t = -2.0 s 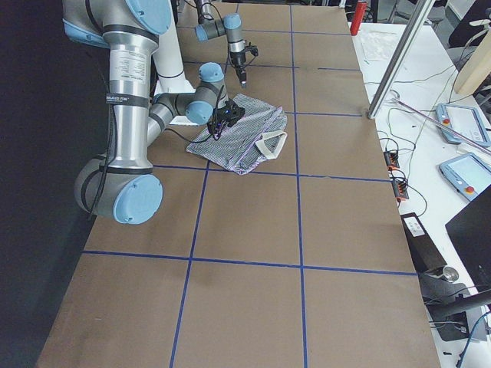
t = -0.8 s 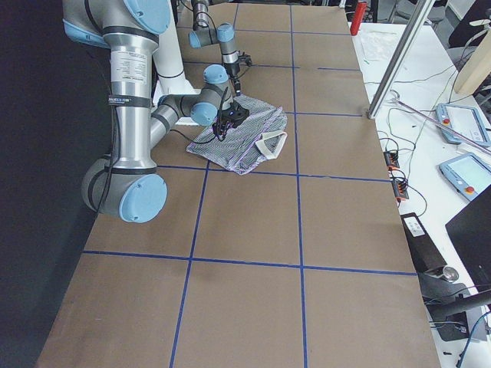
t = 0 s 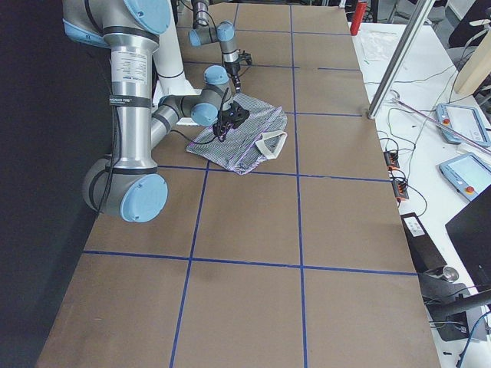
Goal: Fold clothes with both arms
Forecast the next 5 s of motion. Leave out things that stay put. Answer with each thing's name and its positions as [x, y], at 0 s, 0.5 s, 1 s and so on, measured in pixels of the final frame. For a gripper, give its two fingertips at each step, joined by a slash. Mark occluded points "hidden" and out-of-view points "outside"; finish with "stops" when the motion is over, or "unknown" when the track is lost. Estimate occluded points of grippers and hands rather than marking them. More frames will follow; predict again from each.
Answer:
striped shirt with white collar: [241, 134] [256, 122] [269, 113] [276, 108] stops
robot's left gripper: [240, 92]/[240, 92] [262, 80]/[262, 80] [304, 81]/[304, 81] [318, 80]/[318, 81] [301, 72]/[303, 74] [295, 70]/[297, 72] stops
robot's right gripper: [238, 125]/[225, 138] [239, 123]/[225, 136] [240, 121]/[226, 134] [245, 115]/[232, 128] [252, 102]/[241, 115] [245, 97]/[240, 109] [239, 101]/[238, 111] [236, 107]/[236, 117] [234, 115]/[234, 123] [235, 123]/[237, 133] [245, 108]/[248, 117]

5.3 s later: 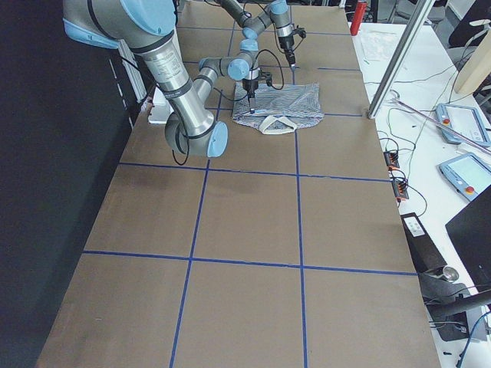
robot's right gripper: [250, 104]/[252, 113] [255, 108]/[256, 118] [256, 114]/[258, 124] [257, 125]/[260, 135] [266, 111]/[269, 121] [273, 109]/[274, 120] [277, 116]/[279, 126] [282, 121]/[285, 131] [284, 112]/[286, 123] [295, 108]/[296, 118] [302, 113]/[303, 123]

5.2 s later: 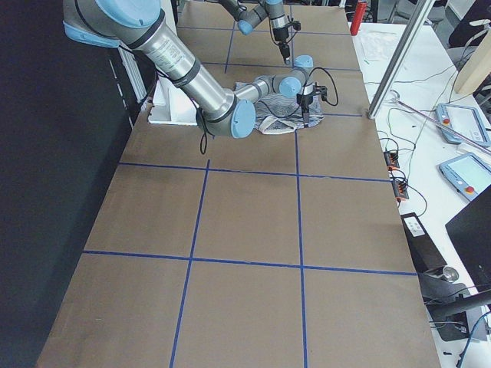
robot's left gripper: [287, 64]/[288, 65] [286, 63]/[288, 65] [286, 63]/[288, 64] [286, 62]/[288, 64] [286, 62]/[288, 64] [286, 62]/[288, 64] [285, 61]/[287, 63] [285, 61]/[286, 63] [285, 61]/[286, 63] [270, 65]/[272, 66] [245, 76]/[248, 78]
robot's right gripper: [304, 116]/[305, 127] [302, 117]/[304, 128] [278, 106]/[275, 118] [256, 107]/[248, 116] [247, 111]/[239, 120] [243, 114]/[236, 122] [241, 116]/[236, 122] [240, 117]/[235, 122] [238, 117]/[237, 118] stops

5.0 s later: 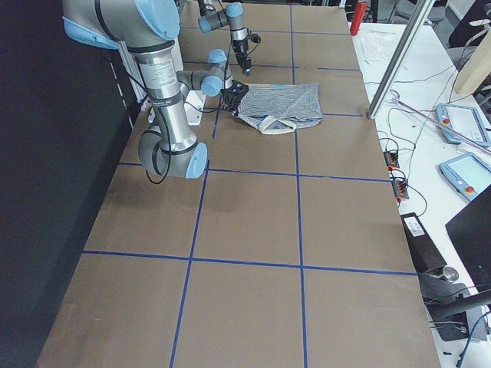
striped shirt with white collar: [278, 107] [278, 107] [278, 107] [277, 107] [272, 107] [266, 108] [268, 108] [272, 109] [276, 109] [280, 110] [283, 111]
robot's left gripper: [244, 76]/[248, 78] [237, 82]/[240, 84] [234, 84]/[237, 86] [235, 84]/[237, 86] [235, 84]/[235, 84] [230, 74]/[230, 74] [232, 68]/[232, 68] [257, 67]/[257, 68] [267, 68]/[267, 68] [284, 75]/[284, 75] [305, 75]/[307, 76]
robot's right gripper: [237, 115]/[237, 115] [237, 115]/[237, 115] [237, 114]/[237, 115] [237, 114]/[237, 115] [237, 114]/[237, 114] [227, 108]/[226, 109] [234, 103]/[234, 103] [260, 101]/[260, 102] [278, 105]/[277, 105] [290, 110]/[290, 111] [314, 109]/[307, 115]

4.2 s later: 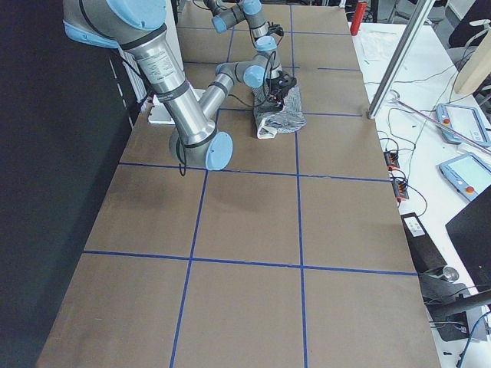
robot's left gripper: [272, 70]/[272, 70] [294, 77]/[294, 77] [306, 72]/[307, 73] [294, 65]/[295, 66] [290, 41]/[290, 43] [293, 7]/[292, 9] outside outside outside outside outside
robot's right gripper: [282, 106]/[281, 106] [297, 113]/[297, 113] [318, 108]/[309, 117] [312, 121]/[303, 135] [308, 161]/[305, 179] [295, 210]/[297, 233] [274, 235]/[276, 262] [271, 223]/[275, 249] [273, 220]/[276, 246] [272, 224]/[275, 249] [271, 226]/[274, 252]

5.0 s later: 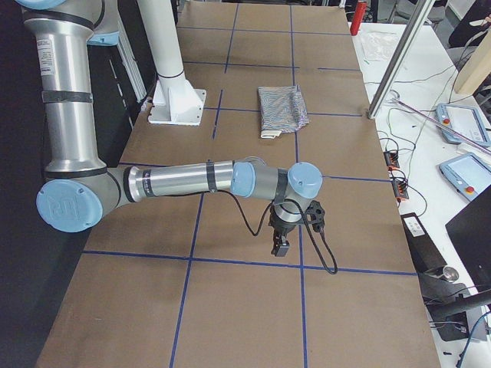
robot's right gripper: [271, 226]/[274, 252] [270, 228]/[273, 254] [272, 230]/[275, 256] [272, 230]/[276, 256] [273, 229]/[277, 255] [273, 230]/[277, 256] [275, 230]/[280, 256] [278, 227]/[280, 252] [281, 223]/[281, 249] stops

